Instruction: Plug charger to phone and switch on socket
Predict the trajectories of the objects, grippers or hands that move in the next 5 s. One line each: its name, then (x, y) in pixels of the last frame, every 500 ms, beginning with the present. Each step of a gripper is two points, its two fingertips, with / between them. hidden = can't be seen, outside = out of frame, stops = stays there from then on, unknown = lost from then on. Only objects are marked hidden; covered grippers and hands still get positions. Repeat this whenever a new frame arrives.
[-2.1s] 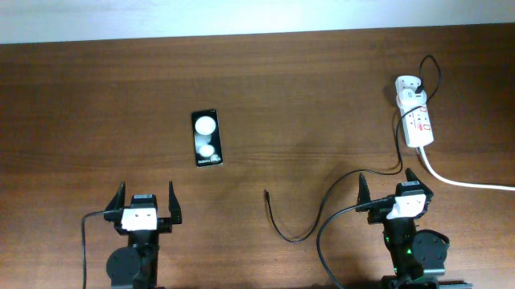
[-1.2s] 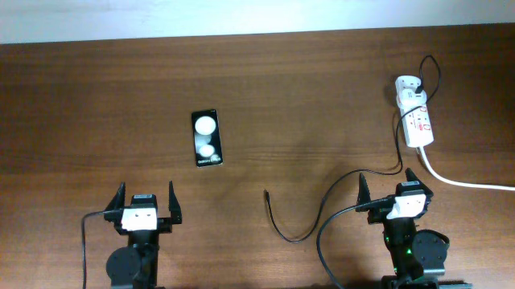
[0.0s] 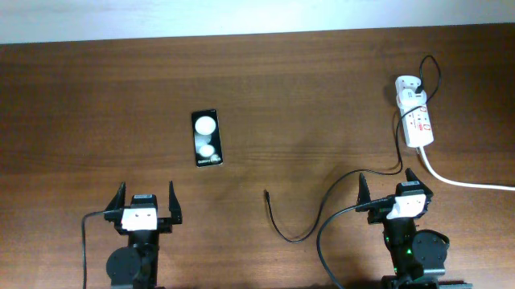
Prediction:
robot's left gripper: (125, 185)/(169, 183) (125, 170)/(169, 171) (136, 162)/(176, 164) (136, 162)/(176, 164) (137, 150)/(177, 151) (161, 146)/(199, 145) (168, 147)/(204, 143) (182, 134)/(219, 130) (184, 139)/(220, 133) (182, 128)/(218, 121) (187, 139)/(221, 133)

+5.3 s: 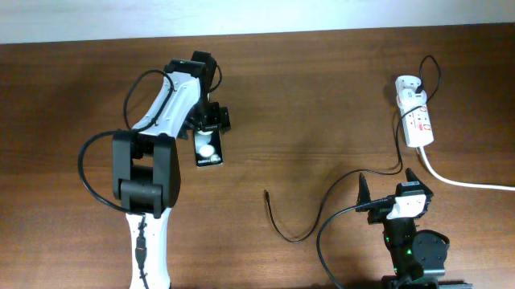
robot's left gripper: (189, 138)/(222, 132) (190, 138)/(223, 132) (195, 140)/(228, 134) (195, 138)/(228, 133) (195, 138)/(228, 133) (195, 138)/(228, 133) (195, 141)/(228, 137) stops

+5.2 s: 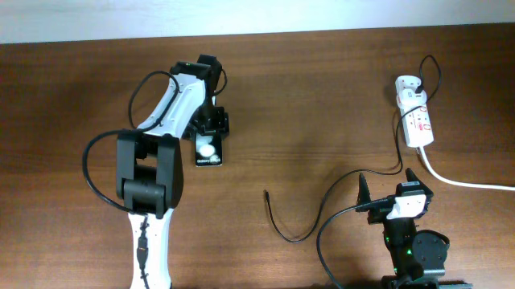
black Galaxy phone: (208, 138) (245, 133) (277, 117) (263, 105) (262, 105) (262, 105) (261, 104) (261, 105) (259, 108) (263, 117) (279, 125)
robot's left gripper: (197, 141)/(222, 138) (239, 139)/(260, 128) (272, 128)/(282, 102) (261, 116)/(265, 87) (260, 115)/(263, 85) (260, 115)/(263, 85) (259, 116)/(263, 88) (258, 116)/(263, 88) (258, 116)/(263, 88) (257, 131)/(268, 106) (278, 139)/(290, 114)
robot's right gripper: (362, 174)/(406, 169) (362, 174)/(406, 169) (362, 174)/(406, 169) (362, 174)/(406, 169) (362, 174)/(406, 169) (362, 174)/(406, 169) (362, 174)/(406, 169) (352, 177)/(392, 170) (331, 149)/(362, 141) (311, 146)/(332, 147) (307, 139)/(331, 148)

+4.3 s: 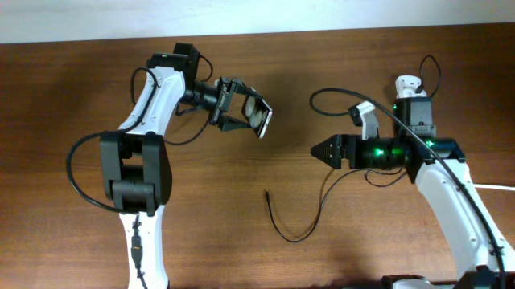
black Galaxy phone: (257, 113) (273, 122) (288, 130) (304, 139) (305, 138) (306, 139) (307, 139) (313, 112) (319, 86) (331, 64) (324, 64)
robot's left gripper: (253, 123)/(262, 97) (272, 135)/(284, 110) (287, 143)/(300, 119) (302, 151)/(317, 127) (304, 150)/(319, 126) (305, 152)/(320, 127) (305, 151)/(320, 127) (259, 130)/(272, 102) (269, 81)/(276, 60) (294, 63)/(306, 27) (316, 59)/(327, 21)
robot's right gripper: (313, 151)/(336, 151) (312, 139)/(333, 147) (301, 136)/(330, 148) (299, 134)/(330, 146) (306, 138)/(325, 147) (312, 141)/(319, 145) (316, 142)/(316, 143) (339, 126)/(339, 126) (330, 90)/(331, 90) (341, 71)/(341, 71) (331, 71)/(331, 71)

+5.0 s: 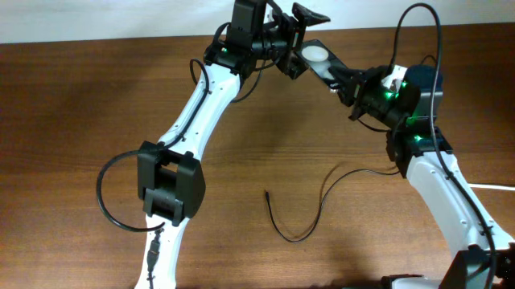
black Galaxy phone: (324, 64) (313, 60) (301, 56) (277, 54) (234, 55) (206, 55) (205, 55) (218, 50) (230, 46) (242, 42) (244, 42)
black charger cable: (352, 172) (352, 172) (352, 172) (352, 172) (352, 172) (352, 172) (354, 172) (351, 161) (348, 150) (344, 140) (344, 140)
robot's left gripper: (316, 59)/(327, 21) (319, 49)/(323, 33) (321, 42)/(321, 40) (261, 34)/(262, 33) (238, 34)/(238, 33) (219, 29)/(219, 28) (214, 28)/(214, 27) (214, 27)/(214, 26) (237, 28)/(237, 28) (244, 13)/(245, 13) (247, 13)/(247, 12)
robot's right gripper: (331, 71)/(331, 71) (328, 71)/(328, 71) (332, 53)/(325, 84) (338, 60)/(335, 90) (253, 196)/(287, 195) (257, 206)/(293, 197) (273, 199)/(277, 198) (290, 178)/(290, 178) (269, 131)/(269, 132) (263, 96)/(263, 96) (263, 93)/(263, 93)

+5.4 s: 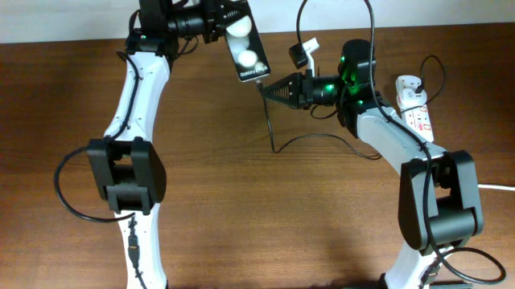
black Galaxy phone: (245, 42) (249, 43) (248, 43) (246, 42) (244, 40) (248, 44) (241, 50) (216, 49) (234, 61) (253, 99) (257, 112)
black charger cable: (344, 140) (344, 140) (344, 140) (343, 139) (342, 138) (343, 139) (339, 139) (330, 142) (338, 162) stops
robot's left gripper: (249, 13)/(249, 12) (252, 13)/(252, 13) (252, 13)/(252, 13) (251, 13)/(251, 12) (248, 12)/(248, 11) (247, 16)/(247, 15) (225, 17)/(225, 16) (224, 22)/(224, 21) (237, 42)/(237, 41) (259, 79)/(260, 79) (273, 87)/(273, 87)
robot's right gripper: (263, 93)/(263, 93) (263, 93)/(263, 93) (263, 92)/(263, 92) (263, 89)/(263, 89) (261, 87)/(261, 87) (261, 85)/(261, 86) (261, 66)/(267, 80) (287, 97)/(306, 111) (295, 148)/(321, 158) (296, 153)/(322, 162) (291, 139)/(316, 149)

